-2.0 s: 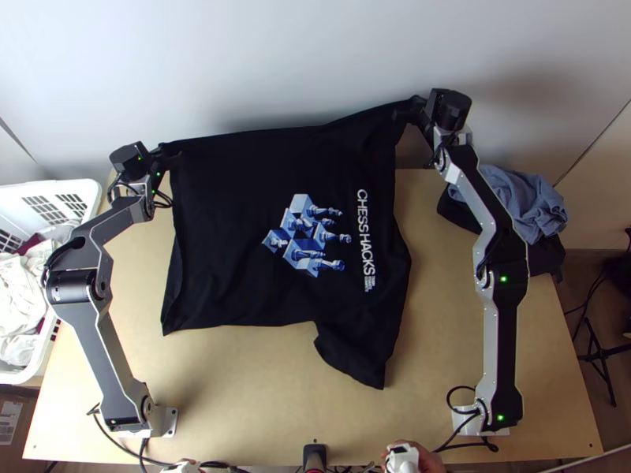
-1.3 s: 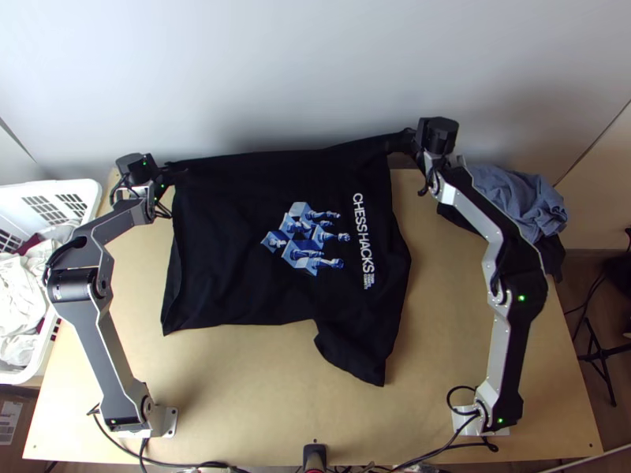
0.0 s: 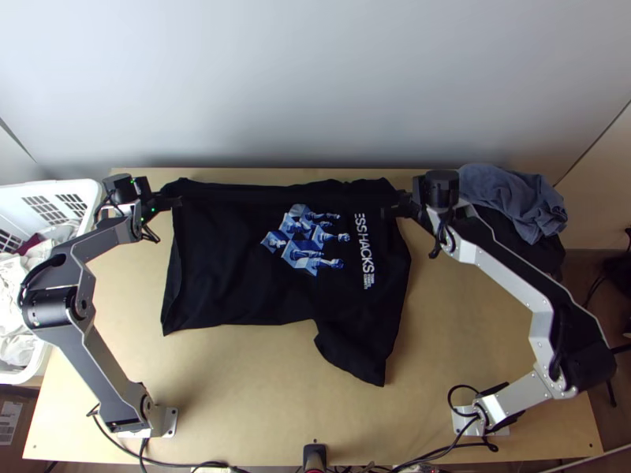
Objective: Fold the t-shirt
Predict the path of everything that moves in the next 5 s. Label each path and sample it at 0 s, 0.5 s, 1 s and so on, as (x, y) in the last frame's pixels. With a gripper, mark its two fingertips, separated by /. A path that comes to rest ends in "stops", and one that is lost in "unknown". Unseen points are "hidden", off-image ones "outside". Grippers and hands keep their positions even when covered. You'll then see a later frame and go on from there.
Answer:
robot's left gripper: (164, 192)/(164, 192) (165, 204)/(165, 204) (154, 211)/(178, 210) (131, 229)/(162, 229) (136, 282)/(168, 285) (151, 315)/(180, 323) (160, 319)/(187, 326) (177, 323)/(179, 323) (172, 317)/(172, 317) (169, 312)/(169, 312) (168, 305)/(168, 305)
robot's right gripper: (402, 194)/(402, 194) (402, 219)/(402, 219) (387, 229)/(413, 225) (394, 244)/(429, 238) (406, 296)/(440, 290) (401, 320)/(431, 308) (398, 322)/(427, 310) (398, 324)/(427, 311) (391, 334)/(418, 319) (375, 361)/(398, 342) (371, 374)/(387, 359)

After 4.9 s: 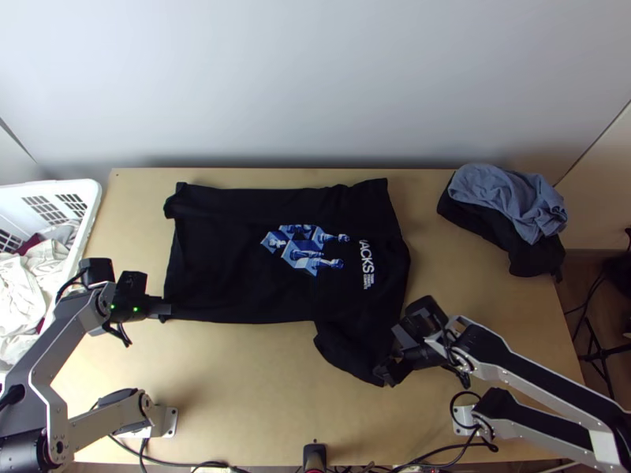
black printed t-shirt: (292, 263) (291, 259) (288, 248) (287, 235) (289, 230) (290, 225) stops
robot's left gripper: (168, 306)/(168, 306) (169, 300)/(169, 300) (153, 275)/(153, 275) (160, 240)/(160, 240) (169, 207)/(169, 207) (177, 207)/(178, 206) (169, 217)/(188, 205) (148, 219)/(169, 204) (133, 230)/(151, 213) (152, 232)/(166, 215) (167, 230)/(180, 212)
robot's right gripper: (371, 375)/(391, 357) (369, 346)/(369, 345) (381, 289)/(381, 289) (385, 234)/(386, 234) (396, 201)/(396, 201) (388, 211)/(388, 211) (377, 213)/(387, 213) (381, 208)/(408, 207) (386, 210)/(414, 209) (385, 216)/(415, 214) (387, 220)/(416, 218)

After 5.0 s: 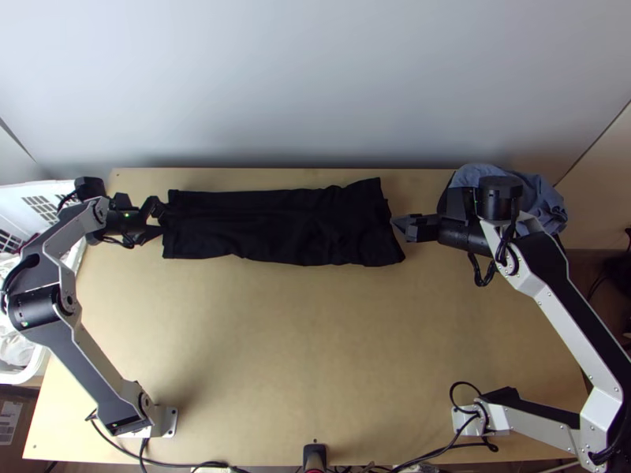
black printed t-shirt: (287, 225) (287, 225) (287, 225) (287, 225) (287, 225) (282, 226) (277, 227) (283, 227) (293, 227) (304, 226) (315, 226)
robot's left gripper: (167, 230)/(180, 212) (166, 229)/(178, 212) (159, 223)/(172, 206) (167, 222)/(181, 207) (180, 222)/(185, 218) (173, 221)/(174, 220) (162, 214)/(163, 213) (195, 207)/(196, 206) (232, 206)/(233, 205) (263, 203)/(265, 202) (303, 199)/(304, 199)
robot's right gripper: (387, 220)/(416, 218) (388, 220)/(417, 218) (384, 223)/(413, 221) (383, 223)/(412, 221) (380, 222)/(409, 221) (378, 223)/(407, 222) (375, 231)/(404, 230) (377, 238)/(405, 237) (382, 248)/(410, 247) (388, 254)/(415, 254) (392, 258)/(420, 258)

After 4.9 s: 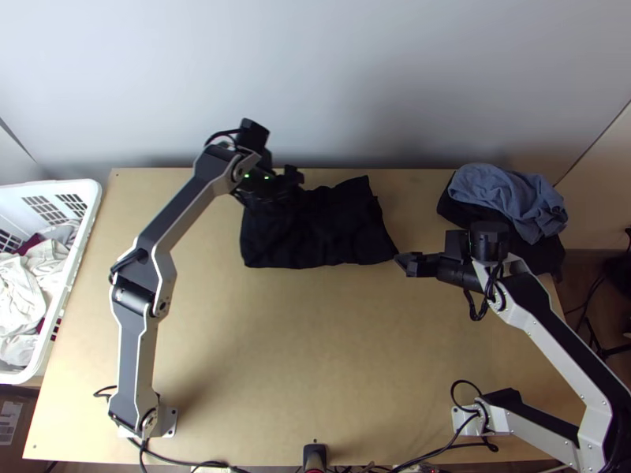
black printed t-shirt: (313, 226) (322, 226) (328, 226) stops
robot's left gripper: (293, 199)/(294, 199) (333, 206)/(334, 206) (353, 218)/(360, 217) (354, 206)/(380, 204) (325, 181)/(352, 177) (293, 202)/(319, 200) (306, 216)/(333, 217) (333, 246)/(360, 253) (328, 223)/(356, 224) (255, 201)/(282, 196) (220, 210)/(247, 205)
robot's right gripper: (392, 257)/(419, 258) (395, 260)/(423, 261) (396, 266)/(423, 267) (395, 269)/(422, 270) (390, 272)/(416, 272) (386, 266)/(412, 265) (387, 268)/(413, 267) (389, 271)/(415, 271) (393, 278)/(419, 279) (389, 275)/(414, 279) (375, 244)/(397, 252)

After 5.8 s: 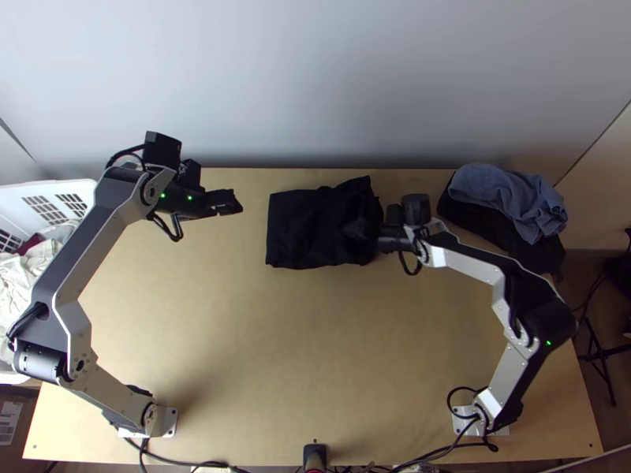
black printed t-shirt: (325, 226) (339, 213) (365, 194) (440, 150) (514, 106) (536, 116) (522, 162) (511, 198) stops
robot's left gripper: (214, 214)/(242, 210) (213, 220)/(240, 215) (210, 228)/(238, 224) (209, 237)/(237, 233) (206, 244)/(233, 239) (207, 250)/(235, 245) (200, 255)/(227, 250) (195, 256)/(222, 251) (194, 259)/(221, 254) (190, 257)/(217, 252) (186, 253)/(214, 248)
robot's right gripper: (338, 230)/(357, 240) (347, 231)/(349, 232) (377, 191)/(379, 191) (434, 118)/(436, 119) (530, 50)/(532, 52) (552, 95)/(554, 97) (528, 158)/(530, 159) (511, 206)/(513, 208) (525, 213)/(527, 214) (506, 203)/(530, 216) (498, 226)/(527, 237)

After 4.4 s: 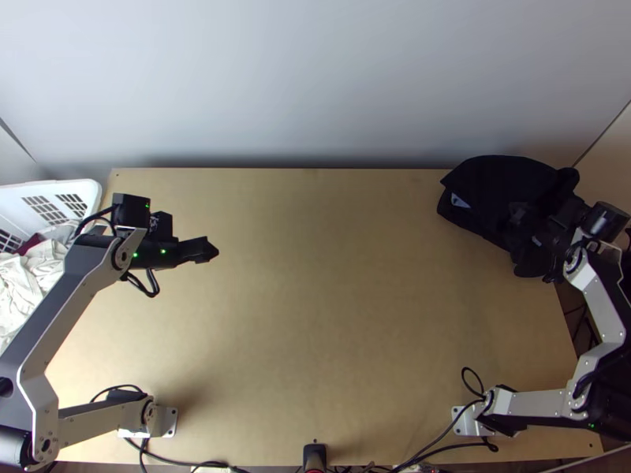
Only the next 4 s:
robot's left gripper: (191, 258)/(218, 253) (187, 254)/(214, 249) (181, 253)/(209, 248) (155, 263)/(185, 257) (128, 273)/(158, 267) (128, 272)/(158, 272) (127, 281)/(158, 281) (129, 292)/(160, 288) (129, 294)/(160, 289)
robot's right gripper: (508, 202)/(531, 215) (499, 220)/(527, 232) (492, 247)/(524, 255) (469, 265)/(503, 267) (463, 281)/(498, 276) (454, 285)/(491, 276) (436, 296)/(471, 282) stops

